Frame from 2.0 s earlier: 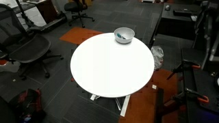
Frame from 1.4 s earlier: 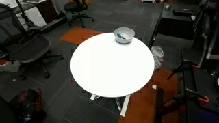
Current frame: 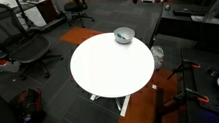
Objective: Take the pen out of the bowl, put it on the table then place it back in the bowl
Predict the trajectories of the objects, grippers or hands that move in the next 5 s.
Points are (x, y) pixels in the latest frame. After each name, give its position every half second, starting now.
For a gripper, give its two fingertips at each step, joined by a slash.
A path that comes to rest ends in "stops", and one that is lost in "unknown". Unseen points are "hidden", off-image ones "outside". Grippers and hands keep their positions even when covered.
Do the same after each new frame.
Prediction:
gripper: outside/(135, 3) (141, 7)/(131, 13) (139, 17)/(129, 22) (138, 20)/(128, 24) (139, 21)/(129, 26) (136, 23)/(127, 28) (134, 25)/(126, 30) (132, 28)/(124, 32) (129, 31)/(121, 35) (127, 33)/(119, 37) (125, 36)/(120, 38)

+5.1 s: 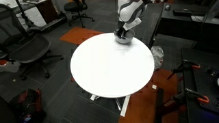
teal and black pen: (122, 37) (122, 35) (123, 33) (123, 30) (120, 32) (118, 36) (118, 40) (118, 45) (116, 50) (116, 50) (117, 49)
gripper: (124, 36)/(120, 38) (123, 37)/(121, 38) (123, 33)/(121, 34) (123, 28)/(121, 30) (119, 31)/(118, 32) (117, 35)/(115, 36) (117, 38)/(116, 39) (117, 43)/(116, 45) (118, 42)/(114, 46) (119, 40)/(113, 48) (119, 41)/(113, 49)

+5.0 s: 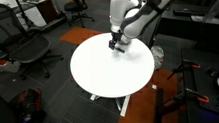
teal and black pen: (117, 49) (117, 49) (117, 49) (116, 49) (115, 47) (113, 35) (118, 26) (122, 27) (123, 34) (123, 37) (123, 37)
gripper: (119, 41)/(113, 49) (120, 43)/(114, 51) (118, 45)/(114, 50) (116, 47)/(115, 48) (114, 45)/(113, 47) (112, 34)/(111, 35) (118, 23)/(116, 24) (122, 25)/(121, 26) (124, 30)/(122, 31) (125, 29)/(120, 33) (126, 25)/(117, 30)

